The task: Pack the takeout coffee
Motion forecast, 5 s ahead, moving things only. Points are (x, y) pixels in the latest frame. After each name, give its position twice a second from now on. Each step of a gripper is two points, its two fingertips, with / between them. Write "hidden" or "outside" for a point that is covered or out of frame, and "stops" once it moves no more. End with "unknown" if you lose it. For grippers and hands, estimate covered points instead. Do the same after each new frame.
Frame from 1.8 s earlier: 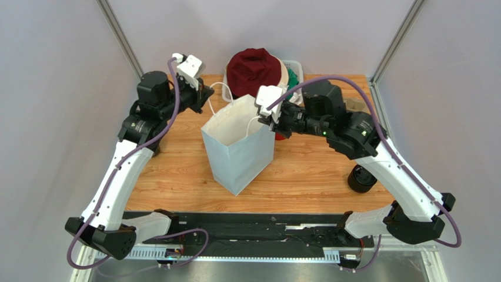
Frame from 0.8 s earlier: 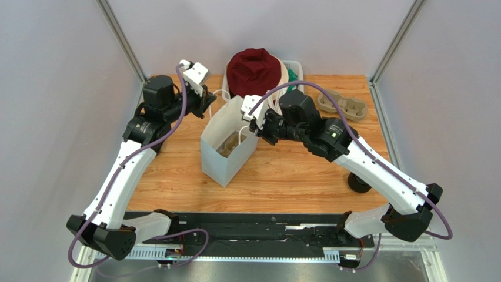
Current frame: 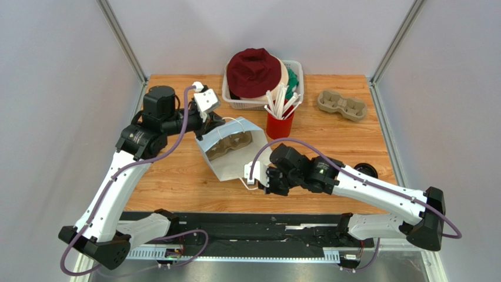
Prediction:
white paper bag: (233, 148) (231, 146) (229, 144) (224, 134) (212, 122) (205, 116) stops
cardboard cup carrier: (229, 145) (226, 142) (224, 140) (217, 137) hidden hidden hidden hidden hidden hidden hidden
robot's left gripper: (225, 121)/(225, 121) (223, 139)/(223, 139) (220, 130)/(220, 130) (213, 107)/(213, 107) (198, 94)/(198, 94) (182, 85)/(201, 94) (155, 84)/(183, 94) (153, 118)/(179, 129) (163, 122)/(186, 136) (155, 112)/(179, 122) (141, 116)/(166, 122)
robot's right gripper: (265, 190)/(265, 190) (263, 200)/(263, 200) (258, 185)/(258, 185) (248, 151)/(248, 151) (237, 121)/(237, 120) (219, 116)/(231, 99) (238, 114)/(256, 90) (291, 137)/(310, 118) (317, 124)/(344, 113) (306, 128)/(331, 117) (307, 125)/(332, 115)

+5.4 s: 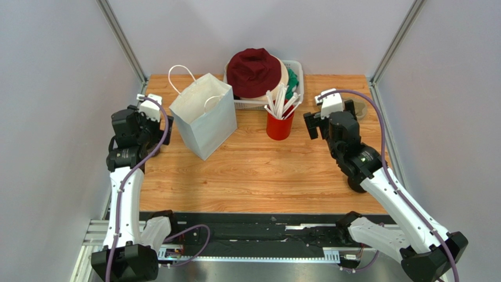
robot's left gripper: (145, 122)/(169, 128) (145, 128)/(168, 134) (144, 130)/(162, 134) (146, 127)/(161, 131) (145, 130)/(160, 133) (147, 133)/(157, 136) (149, 135)/(157, 137) stops

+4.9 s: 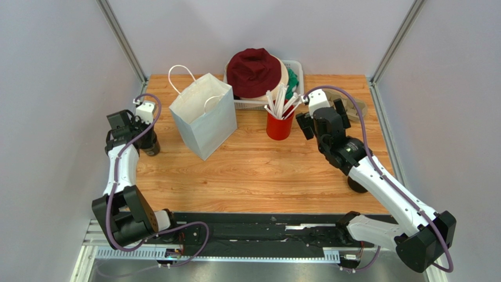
robot's left gripper: (152, 135)/(153, 136) (153, 135)/(154, 136) (154, 136)/(155, 136) (154, 136)/(154, 136) (151, 133)/(151, 133) (152, 135)/(152, 135) (147, 127)/(147, 127) stops

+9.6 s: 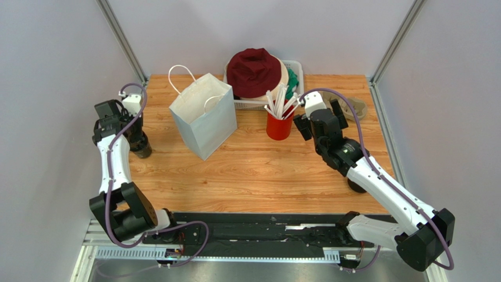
robot's left gripper: (141, 133)/(141, 133) (140, 135)/(140, 135) (135, 132)/(141, 133) (119, 137)/(139, 138) (116, 142)/(138, 141) (115, 138)/(138, 137) stops

